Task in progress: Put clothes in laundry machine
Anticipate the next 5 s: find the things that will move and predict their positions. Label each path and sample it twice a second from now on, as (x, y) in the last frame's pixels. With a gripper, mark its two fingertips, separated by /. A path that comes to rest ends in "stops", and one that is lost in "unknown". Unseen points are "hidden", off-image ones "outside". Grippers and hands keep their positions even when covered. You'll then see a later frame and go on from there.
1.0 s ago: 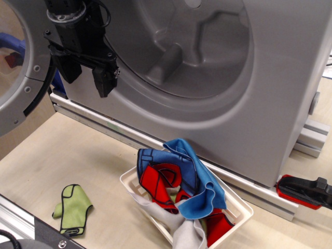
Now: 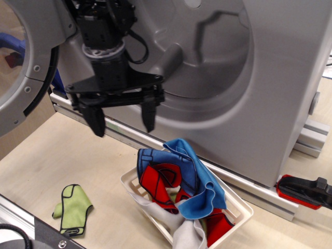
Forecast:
light blue cloth: (200, 183) (200, 183) (200, 183) (202, 185) (198, 187) (195, 188) (189, 191) (178, 191) (171, 182) (161, 140) (144, 87)
red garment with black trim: (161, 186) (161, 186) (161, 186) (161, 186) (159, 186) (159, 188) (160, 190) (153, 188) (148, 179) (138, 139) (122, 87)
dark blue toy jeans: (171, 167) (171, 167) (171, 167) (171, 167) (167, 170) (164, 173) (162, 177) (155, 179) hidden hidden hidden
white plastic laundry basket: (186, 201) (186, 201) (186, 201) (186, 201) (186, 201) (186, 201) (186, 201) (180, 199) (173, 197) stops
light gray cloth: (177, 226) (177, 226) (177, 226) (177, 226) (177, 226) (177, 226) (176, 225) (171, 224) (167, 223) stops
red cloth with black edge: (208, 218) (208, 218) (208, 218) (208, 218) (208, 218) (208, 218) (207, 218) (202, 216) (195, 212) stops
green cloth: (189, 212) (189, 212) (189, 212) (189, 212) (189, 212) (189, 212) (189, 214) (183, 213) (177, 211) stops
black robot gripper: (100, 136)/(150, 131) (140, 154)/(187, 146) (166, 172)/(211, 160) (160, 174)/(204, 165) (144, 183)/(188, 173) (138, 189)/(180, 180) (143, 194)/(180, 186) (147, 190)/(169, 187) (146, 168)/(161, 169) (136, 125)/(152, 127) (119, 72)/(136, 75)

